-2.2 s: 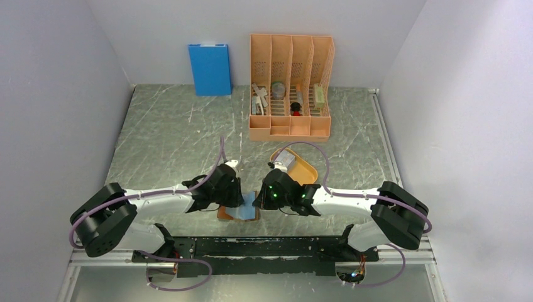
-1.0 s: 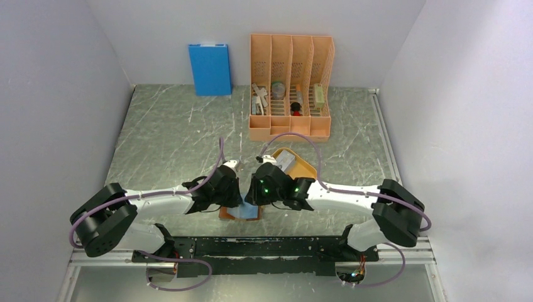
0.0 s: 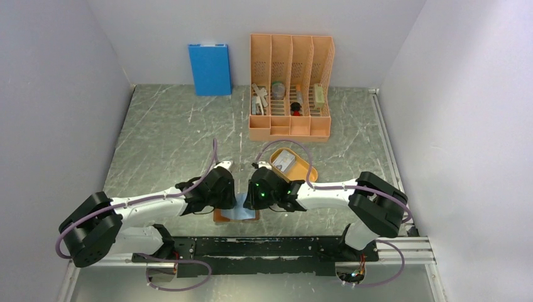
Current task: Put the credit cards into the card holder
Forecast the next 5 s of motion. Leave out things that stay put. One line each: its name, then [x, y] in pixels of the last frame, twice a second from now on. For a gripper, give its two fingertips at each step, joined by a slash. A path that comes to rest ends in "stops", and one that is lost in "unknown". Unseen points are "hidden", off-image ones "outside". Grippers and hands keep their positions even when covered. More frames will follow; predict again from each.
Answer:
brown card holder with blue sleeves: [236, 208] [233, 208] [232, 208] [232, 208] [232, 208] [232, 208] [231, 207] [229, 207] [228, 207] [227, 207] [224, 209]
robot's left gripper: [231, 202]/[236, 203] [227, 199]/[237, 200] [228, 201]/[235, 202] [230, 201]/[233, 201] [231, 201]/[232, 201] [232, 201]/[232, 201] [227, 201]/[233, 201] [223, 196]/[232, 197] [215, 194]/[226, 194] [206, 190]/[218, 189] [202, 190]/[213, 189]
robot's right gripper: [244, 205]/[246, 205] [241, 206]/[244, 205] [243, 208]/[245, 207] [237, 207]/[240, 207] [242, 197]/[246, 197] [241, 201]/[244, 201] [236, 203]/[238, 203] [232, 204]/[234, 204] [225, 205]/[228, 204] [215, 207]/[220, 206] [211, 211]/[219, 209]

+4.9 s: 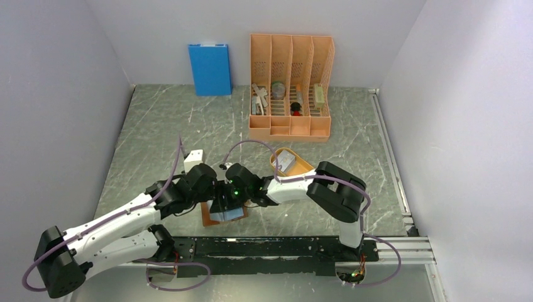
brown card holder with blue sleeves: [224, 209] [227, 209] [228, 211] [229, 211] [228, 212] [232, 212] [234, 210] stops
robot's left gripper: [202, 190]/[213, 189] [202, 197]/[216, 195] [201, 205]/[219, 201] [214, 199]/[228, 194] [221, 205]/[221, 205] [224, 203]/[224, 203] [226, 200]/[226, 200] [235, 195]/[235, 195] [233, 179]/[242, 179] [231, 206]/[232, 207] [224, 212]/[224, 212]
robot's right gripper: [210, 211]/[219, 209] [214, 213]/[223, 210] [217, 214]/[227, 211] [220, 216]/[229, 213] [219, 212]/[228, 208] [240, 195]/[252, 194] [249, 201]/[261, 200] [254, 204]/[266, 203] [251, 202]/[263, 201] [250, 202]/[260, 201] [247, 206]/[258, 204]

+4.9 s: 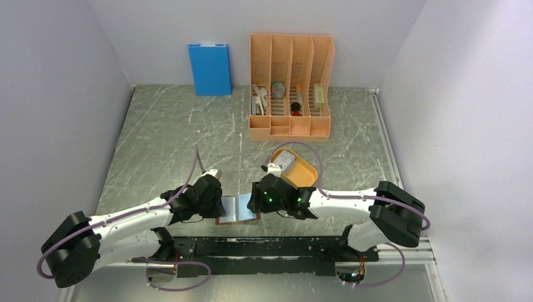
brown card holder with blue sleeves: [237, 209] [238, 209] [238, 210] [238, 210] [238, 208] [238, 206] [239, 199] [243, 192] [246, 190] stops
robot's left gripper: [224, 212]/[224, 212] [224, 210]/[225, 210] [224, 210]/[225, 210] [227, 208]/[227, 208] [228, 204]/[228, 204] [227, 204]/[228, 204] [227, 204]/[228, 204] [234, 195]/[234, 195] [229, 190]/[236, 189] [219, 179]/[235, 178] [236, 189]/[241, 189]
robot's right gripper: [248, 206]/[258, 204] [237, 204]/[247, 201] [240, 216]/[249, 214] [245, 202]/[253, 203] [241, 200]/[250, 197] [243, 230]/[250, 226] [243, 214]/[251, 212] [246, 209]/[254, 207] [251, 194]/[264, 192] [277, 155]/[294, 161] [281, 161]/[296, 168]

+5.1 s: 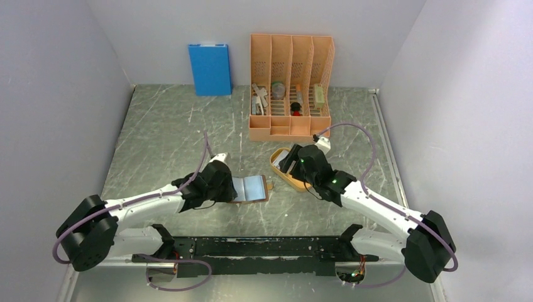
robot's right gripper: [281, 162]/[296, 168] [280, 164]/[295, 170] [285, 160]/[297, 168] [284, 165]/[295, 173] [285, 164]/[291, 169] [286, 165]/[294, 172] [283, 163]/[292, 170] [285, 164]/[290, 167] [288, 165]/[290, 166] [289, 168]/[293, 171] [292, 169]/[293, 170]

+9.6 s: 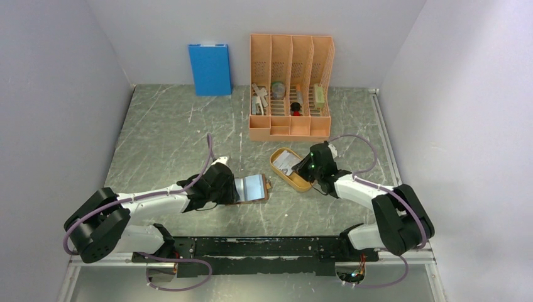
silver credit card: [286, 161] [286, 161] [286, 160] [286, 160] [283, 156] [270, 163] [256, 180] [252, 178] [248, 176] stops
robot's left gripper: [233, 197]/[239, 197] [233, 197]/[239, 197] [233, 197]/[239, 197] [233, 197]/[238, 197] [231, 190]/[241, 190] [226, 178]/[240, 177] [226, 185]/[238, 184] [228, 177]/[242, 177] [236, 176]/[246, 178] [244, 177]/[246, 178] [246, 178]/[246, 178]
robot's right gripper: [293, 168]/[295, 169] [294, 165]/[294, 165] [294, 163]/[294, 163] [293, 160]/[293, 160] [290, 151]/[290, 151] [279, 164]/[279, 164] [263, 183]/[263, 183] [260, 178]/[260, 178] [257, 176]/[257, 176] stops

